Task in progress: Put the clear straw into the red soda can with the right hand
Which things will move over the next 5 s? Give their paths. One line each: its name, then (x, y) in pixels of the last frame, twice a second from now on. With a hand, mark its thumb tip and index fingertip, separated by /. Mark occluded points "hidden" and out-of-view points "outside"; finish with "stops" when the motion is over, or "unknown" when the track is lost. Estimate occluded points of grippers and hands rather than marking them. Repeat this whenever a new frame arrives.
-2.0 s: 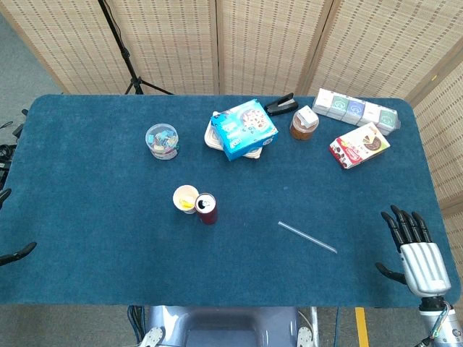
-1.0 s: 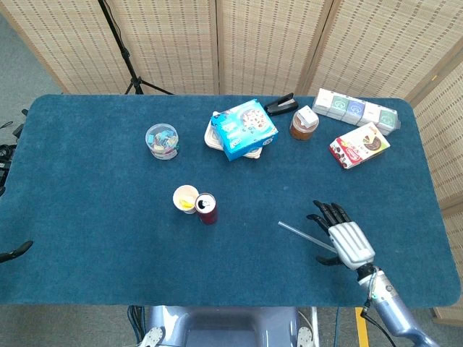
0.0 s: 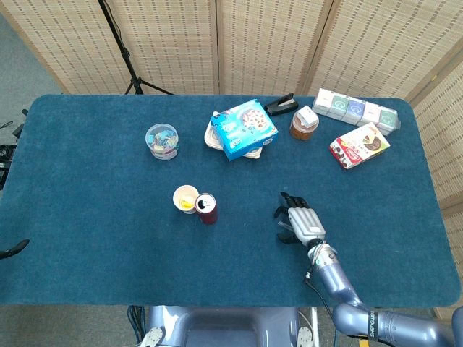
clear straw: (307, 237) (307, 237) (307, 237) (307, 236) (307, 226) (301, 217) (284, 200) (252, 188) (207, 193) (195, 189) (194, 186)
right robot hand: (278, 234)/(275, 217) (282, 233)/(279, 220) (284, 233)/(281, 221) (284, 231)/(283, 223) (285, 230)/(284, 225) (281, 224)/(279, 219) (268, 203)/(266, 198) (244, 185)/(242, 179) (201, 189)/(199, 184) (189, 184)/(188, 179) (187, 179)/(185, 174)

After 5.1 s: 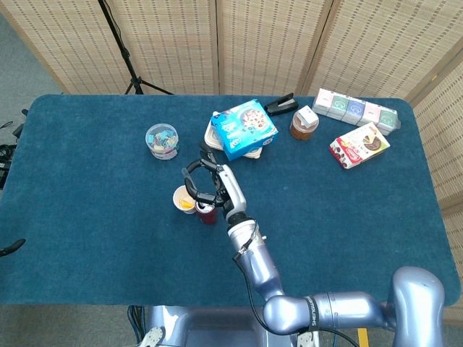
clear straw: (194, 185) (190, 188) (180, 190) (179, 191) (177, 191) (181, 188) (187, 185) (190, 186) (191, 186) (190, 189) (192, 191)
right robot hand: (187, 179)/(185, 173) (182, 181)/(181, 176) (172, 184)/(171, 179) (171, 185)/(170, 179) (168, 184)/(168, 179) (172, 182)/(171, 176) (179, 178)/(178, 173) (182, 179)/(181, 174) (183, 179)/(182, 174) (182, 182)/(182, 177) (184, 184)/(183, 179)

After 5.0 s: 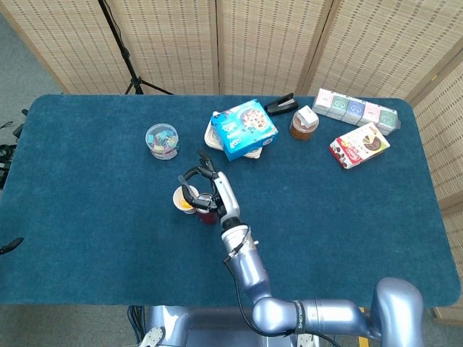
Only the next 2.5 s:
clear straw: (192, 191) (195, 197) (200, 201) (202, 204) (203, 207) (203, 207)
right robot hand: (184, 184)/(183, 179) (188, 191)/(187, 186) (193, 194)/(192, 189) (196, 198)/(192, 189) (203, 202)/(193, 184) (211, 205)/(198, 181)

